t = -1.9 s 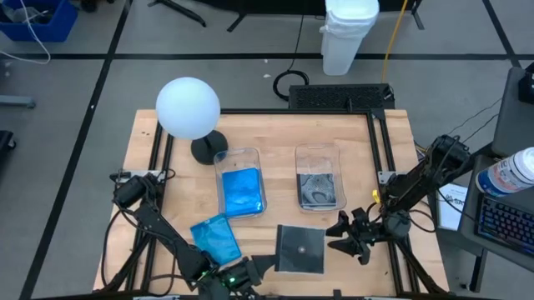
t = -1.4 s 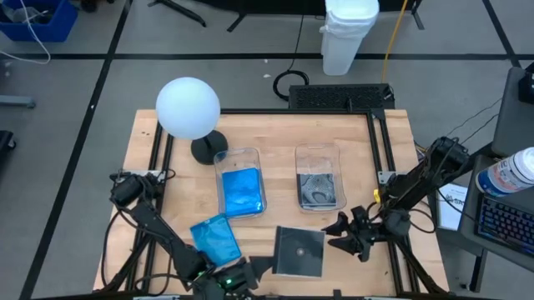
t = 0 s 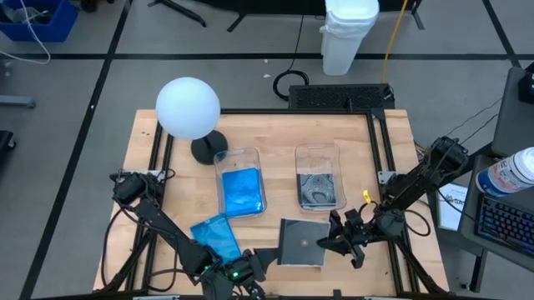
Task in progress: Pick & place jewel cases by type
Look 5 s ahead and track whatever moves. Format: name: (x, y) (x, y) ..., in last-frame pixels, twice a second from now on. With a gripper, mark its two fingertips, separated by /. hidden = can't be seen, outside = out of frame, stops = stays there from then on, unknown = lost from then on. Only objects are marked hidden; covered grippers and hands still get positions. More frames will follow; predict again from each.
black jewel case: (303, 242) (305, 247) (314, 253) (320, 225) (327, 186) (319, 175) (314, 175) (314, 177) (314, 179) (312, 180) (317, 180)
clear plastic bin with blue cases: (240, 182) (240, 182) (240, 182) (240, 182) (240, 182) (240, 180) (239, 179) (249, 185) (259, 191) stops
robot's left gripper: (284, 249)/(283, 248) (285, 246)/(282, 244) (284, 242)/(281, 241) (271, 221)/(271, 227) (257, 218)/(256, 227) (250, 213)/(250, 222) (249, 209)/(251, 218) (254, 216)/(250, 221) (248, 210)/(242, 221) (239, 210)/(237, 214) (202, 225)/(202, 225)
robot's right gripper: (317, 244)/(315, 240) (317, 245)/(315, 240) (316, 241)/(316, 240) (321, 228)/(321, 227) (337, 165)/(337, 164) (322, 166)/(322, 166) (317, 161)/(317, 160) (316, 163)/(317, 162) (315, 166)/(316, 165) stops

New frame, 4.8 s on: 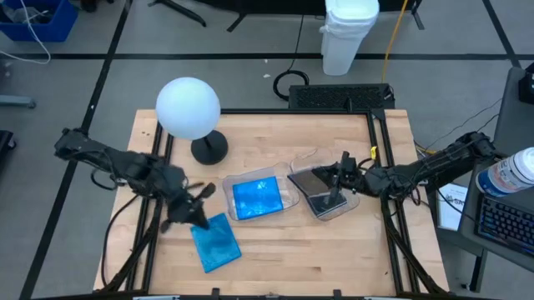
black jewel case: (310, 182) (329, 177) (333, 179) (328, 186) (324, 190) stops
robot's left gripper: (212, 229)/(211, 229) (201, 222)/(200, 222) (205, 218)/(205, 219) (204, 221)/(203, 222) (204, 221)/(203, 222) (205, 220)/(204, 221) (210, 211)/(210, 212) (212, 208)/(212, 209) stops
robot's right gripper: (311, 168)/(311, 168) (322, 160)/(322, 159) (327, 155)/(328, 155) (323, 165)/(324, 165) (320, 172)/(321, 172) (320, 175)/(323, 173) (315, 180)/(322, 172) (319, 183)/(325, 176) (322, 189)/(327, 179) (326, 187)/(330, 174) (327, 183)/(331, 169)

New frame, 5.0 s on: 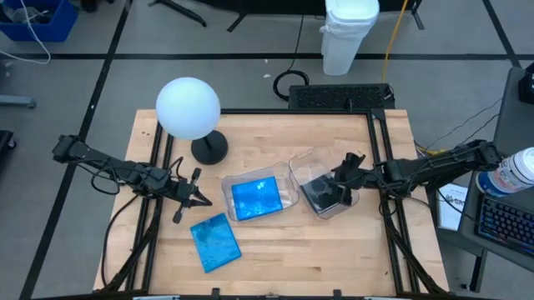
robot's left gripper: (213, 205)/(213, 206) (213, 205)/(213, 206) (213, 205)/(213, 206) (213, 206)/(212, 207) (213, 206)/(212, 207) (213, 206)/(212, 207) (213, 205)/(213, 206) (213, 206)/(212, 207) (213, 206)/(212, 207) (224, 205)/(223, 206) (229, 214)/(220, 222)
robot's right gripper: (327, 183)/(331, 169) (319, 172)/(322, 157) (325, 210)/(320, 196) (336, 221)/(332, 207) (341, 216)/(339, 207) (337, 214)/(337, 213) (331, 207)/(331, 207) (328, 213)/(328, 209) (317, 214)/(316, 205) (303, 239)/(303, 239) (302, 247)/(302, 246)

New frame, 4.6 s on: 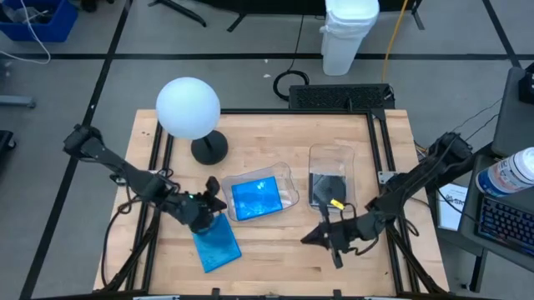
clear plastic bin with blue cases: (259, 193) (259, 193) (259, 193) (258, 191) (254, 183) (258, 185) (259, 187) (265, 184) stops
robot's left gripper: (228, 205)/(227, 206) (230, 210)/(219, 219) (233, 203)/(224, 207) (228, 204)/(227, 204) (234, 209)/(234, 210) (248, 216)/(248, 217) (261, 224)/(261, 225) (271, 215)/(271, 216) (271, 217)/(271, 218) (270, 213)/(266, 227) (224, 229)/(216, 243)

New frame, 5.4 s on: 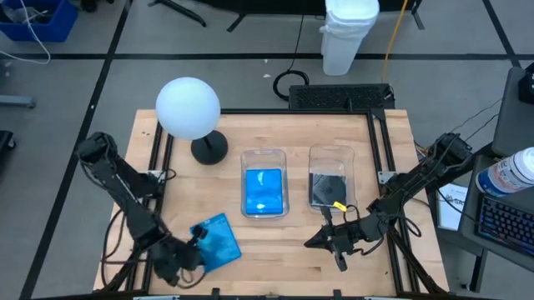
robot's left gripper: (208, 262)/(207, 264) (208, 272)/(208, 272) (205, 246)/(205, 246) (196, 235)/(196, 235) (186, 247)/(186, 248) (189, 249)/(187, 252) (192, 249)/(187, 255) (197, 249)/(192, 253) (198, 250)/(193, 253) (203, 242)/(198, 246) (207, 241)/(203, 245)
robot's right gripper: (304, 246)/(304, 245) (297, 252)/(297, 252) (281, 270)/(281, 270) (277, 292)/(277, 292) (244, 297)/(244, 297) (237, 276)/(237, 275) (238, 269)/(239, 269) (241, 260)/(241, 260) (245, 253)/(245, 253) (241, 249)/(241, 249) (237, 254)/(237, 254)

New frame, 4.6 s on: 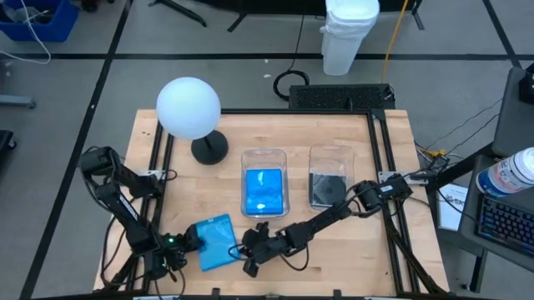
blue jewel case: (216, 242) (216, 242) (216, 243) (213, 248) (210, 253) (207, 254) (206, 233) (208, 223) (208, 223) (209, 228) (216, 225)
robot's left gripper: (204, 242)/(200, 246) (207, 241)/(203, 245) (205, 242)/(204, 243) (202, 245)/(202, 245) (197, 254)/(197, 254) (192, 252)/(192, 251) (187, 234)/(188, 233) (196, 220)/(196, 219) (194, 222)/(195, 220) (189, 229)/(191, 226) (187, 230)/(190, 227)
robot's right gripper: (239, 251)/(239, 251) (236, 256)/(236, 256) (235, 258)/(235, 258) (231, 268)/(231, 268) (228, 277)/(228, 277) (224, 269)/(224, 269) (226, 262)/(227, 251) (222, 244)/(224, 235) (223, 241)/(223, 239) (225, 246)/(226, 244) (230, 245)/(230, 243)

